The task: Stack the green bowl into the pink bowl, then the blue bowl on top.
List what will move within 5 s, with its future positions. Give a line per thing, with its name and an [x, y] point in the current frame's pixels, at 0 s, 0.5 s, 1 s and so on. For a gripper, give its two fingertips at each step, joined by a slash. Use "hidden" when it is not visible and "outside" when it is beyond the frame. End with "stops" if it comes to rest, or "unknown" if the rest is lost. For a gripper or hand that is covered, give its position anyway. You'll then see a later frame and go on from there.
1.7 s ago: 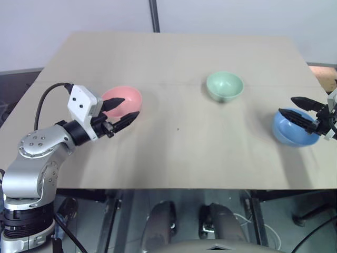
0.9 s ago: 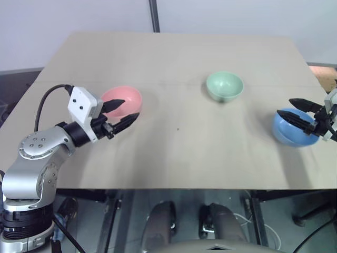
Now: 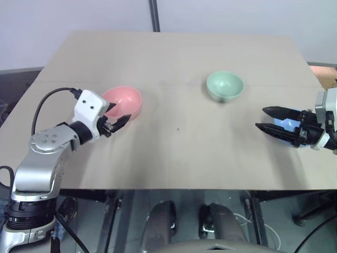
pink bowl: [122, 103] [122, 103] [121, 104] [120, 104] [118, 104] [134, 104] [177, 111] [196, 123] [195, 127] [195, 129] [193, 129]
left gripper: [116, 104]/[131, 114] [118, 103]/[133, 114] [120, 96]/[134, 107] [125, 101]/[138, 112] [128, 109]/[138, 117] [146, 116]/[151, 119] [180, 130]/[181, 135] [194, 140]/[194, 146] [193, 119]/[193, 138] [168, 104]/[173, 128] [128, 98]/[140, 117]
right gripper: [262, 109]/[255, 124] [261, 110]/[254, 125] [261, 113]/[254, 127] [262, 112]/[254, 127] [262, 112]/[254, 126] [262, 111]/[254, 125] [261, 110]/[253, 124] [261, 110]/[252, 124] [260, 110]/[252, 124] [258, 109]/[250, 123] [242, 102]/[234, 115]

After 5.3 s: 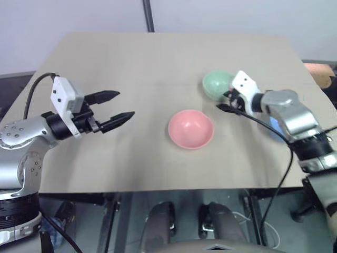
green bowl: [221, 86] [221, 86] [220, 83] [202, 81] [189, 128] [193, 128] stops
blue bowl: [293, 126] [293, 126] [293, 126] [293, 126] [293, 126] [293, 126] [294, 126] [296, 125] [296, 124] [259, 123] [223, 121]
left gripper: [120, 93]/[135, 112] [119, 96]/[134, 115] [123, 95]/[138, 115] [128, 96]/[142, 116] [137, 96]/[149, 116] [138, 96]/[150, 116] [148, 96]/[157, 118] [158, 97]/[164, 120] [165, 98]/[168, 122] [162, 98]/[165, 122] [158, 99]/[162, 122]
right gripper: [223, 94]/[216, 105] [214, 90]/[207, 101] [211, 93]/[208, 99] [200, 99]/[196, 106] [190, 127]/[193, 145] [217, 111]/[217, 130] [237, 116]/[238, 130] [258, 121]/[258, 131] [273, 125]/[273, 130] [248, 122]/[249, 131] [224, 119]/[224, 132]

